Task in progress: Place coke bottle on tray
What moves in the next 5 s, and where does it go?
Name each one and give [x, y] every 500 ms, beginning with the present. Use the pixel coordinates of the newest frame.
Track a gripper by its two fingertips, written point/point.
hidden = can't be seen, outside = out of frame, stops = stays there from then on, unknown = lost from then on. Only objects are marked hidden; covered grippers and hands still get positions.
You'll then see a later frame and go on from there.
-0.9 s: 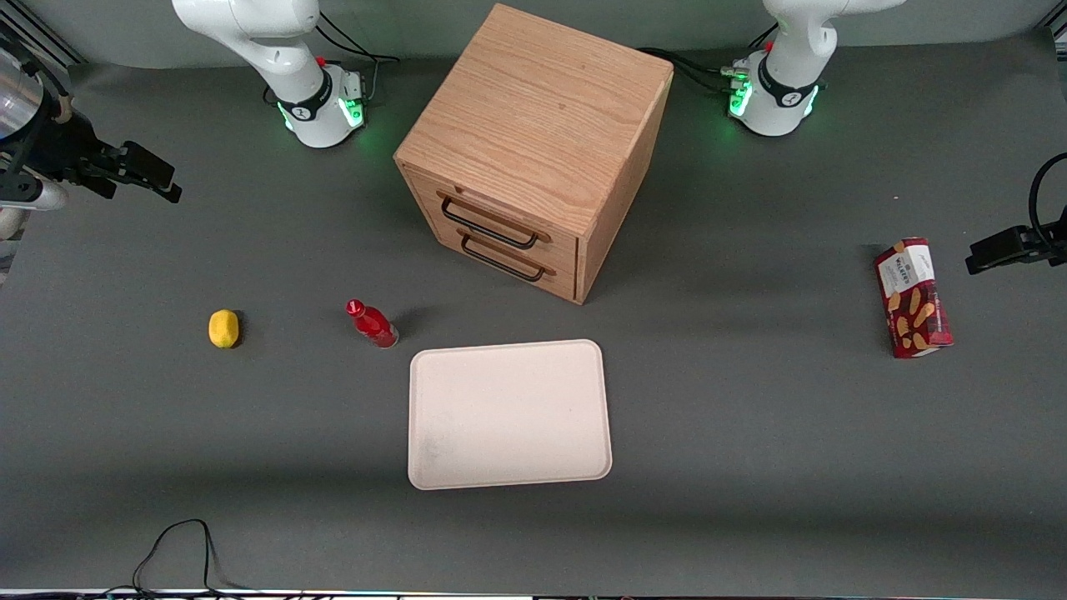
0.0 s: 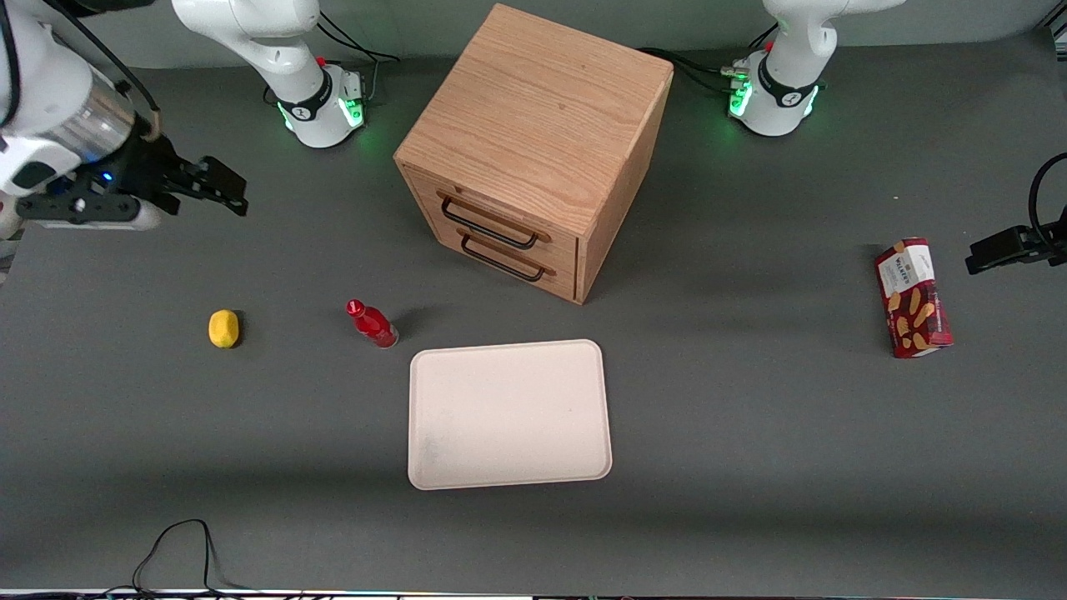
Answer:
red coke bottle: [373, 325] [373, 325] [373, 325] [373, 325] [373, 325] [373, 325] [373, 325] [373, 325] [373, 328] [353, 330] [348, 349]
gripper: [181, 210]/[244, 211] [239, 268]/[297, 266] [297, 300]/[352, 299] [322, 312]/[373, 310] [334, 313]/[381, 311] [335, 312]/[380, 311] [336, 316]/[377, 314] [343, 314]/[373, 313] [351, 314]/[367, 314] [326, 317]/[344, 317] [309, 327]/[330, 326]

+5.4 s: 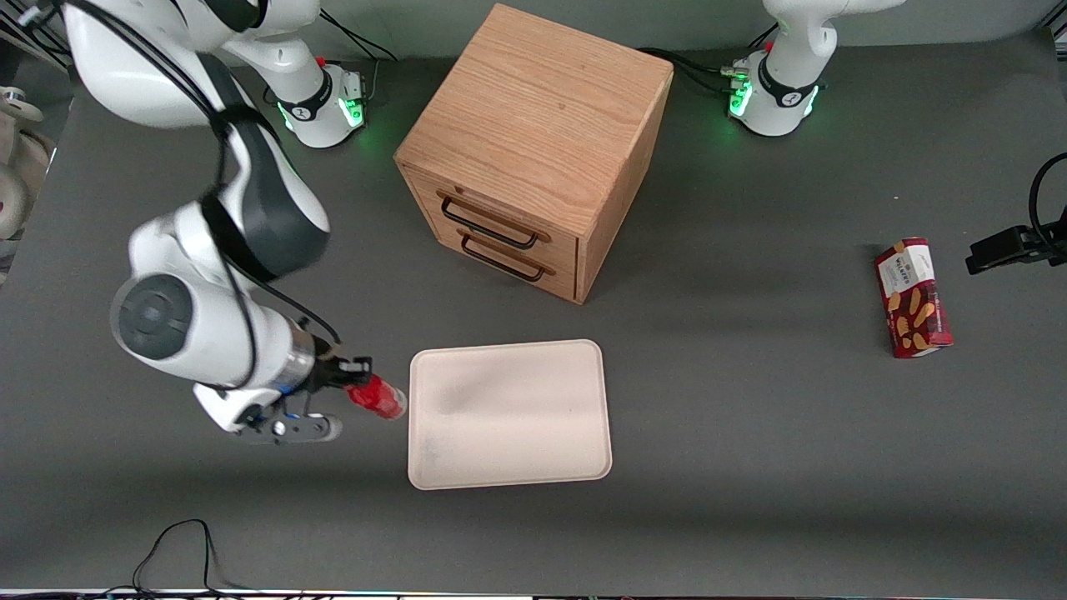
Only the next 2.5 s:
red coke bottle: [377, 395] [411, 431] [425, 439] stops
gripper: [342, 379]/[362, 378] [389, 424]/[407, 422] [398, 427]/[419, 425] [378, 431]/[429, 426] [311, 382]/[368, 379] [192, 235]/[250, 239]

